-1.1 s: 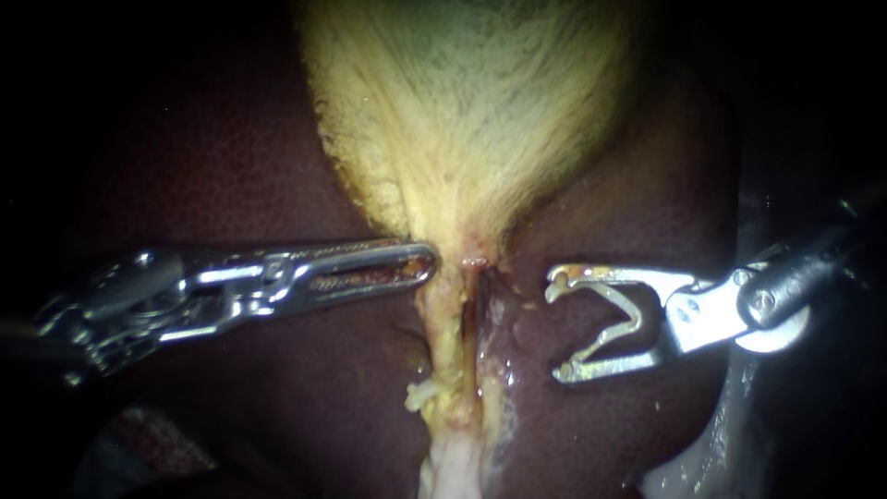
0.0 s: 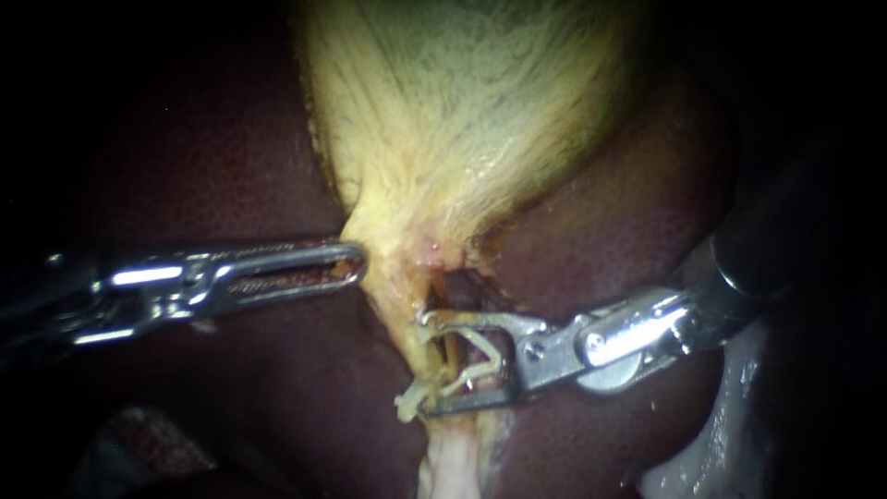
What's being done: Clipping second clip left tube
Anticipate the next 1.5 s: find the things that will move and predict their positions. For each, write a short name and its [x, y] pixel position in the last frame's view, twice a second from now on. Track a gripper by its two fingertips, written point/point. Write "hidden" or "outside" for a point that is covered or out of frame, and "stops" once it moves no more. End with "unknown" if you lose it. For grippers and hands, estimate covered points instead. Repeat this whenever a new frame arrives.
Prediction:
white surgical clip: [462, 359] [452, 366] [421, 388] [412, 401]
right gripper: [419, 320]/[421, 412] [415, 330]/[419, 410] [383, 366]/[388, 430] [373, 395]/[377, 424]

